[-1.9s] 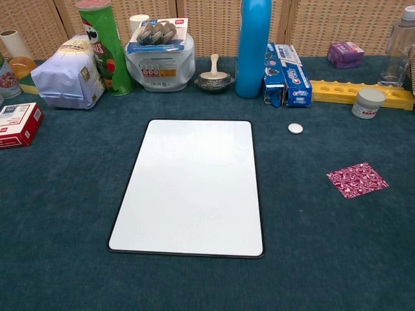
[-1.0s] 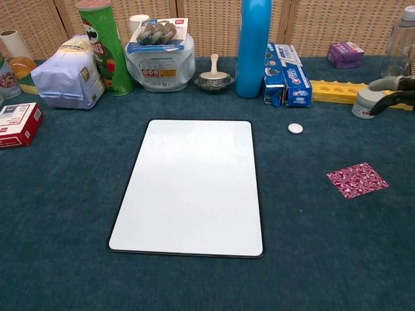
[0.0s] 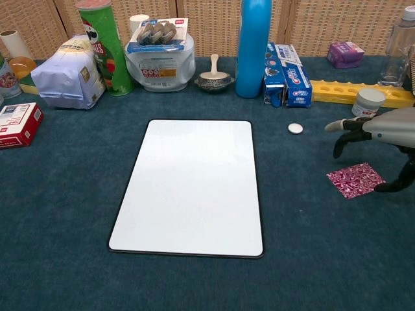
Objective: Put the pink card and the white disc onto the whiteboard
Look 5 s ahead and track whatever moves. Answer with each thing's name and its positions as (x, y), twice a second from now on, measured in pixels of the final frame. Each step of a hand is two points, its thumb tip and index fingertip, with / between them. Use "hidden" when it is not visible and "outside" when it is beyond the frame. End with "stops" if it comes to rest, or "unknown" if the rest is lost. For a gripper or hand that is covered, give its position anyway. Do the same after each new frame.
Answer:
pink patterned card: (357, 180) (357, 180) (357, 180) (355, 177) (318, 161) (247, 160) (207, 178) stops
robot hand: (376, 188)/(336, 156) (377, 196)/(337, 165) (369, 195)/(335, 167) (366, 190)/(336, 166) (327, 175)/(300, 150) (254, 173)/(230, 142) (214, 182)/(186, 122) (283, 130)/(258, 83) (311, 124)/(300, 101) (297, 126)/(289, 107) (292, 124)/(287, 106)

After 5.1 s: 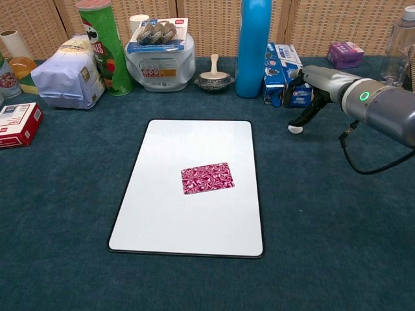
robot hand: (290, 123)/(287, 106) (289, 128)/(285, 111) (293, 133)/(290, 117) (295, 132)/(291, 116) (299, 134)/(295, 119) (300, 135)/(297, 120) (299, 136)/(295, 122) (296, 138)/(293, 127) (297, 138)/(292, 125) (300, 139)/(294, 126) (303, 138)/(299, 125)

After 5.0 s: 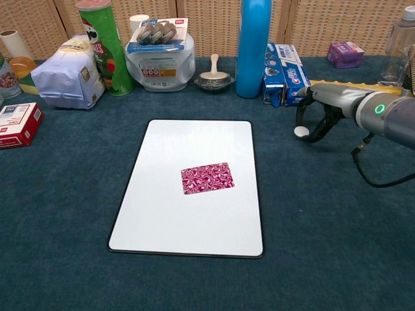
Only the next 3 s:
white disc: (302, 132) (284, 122) (237, 156) (217, 169) (209, 173) stops
robot hand: (303, 138)/(299, 125) (287, 130)/(281, 115) (241, 167)/(232, 148) (220, 178)/(213, 161) (212, 180)/(204, 160) (226, 166)/(210, 140) (248, 150)/(228, 119)

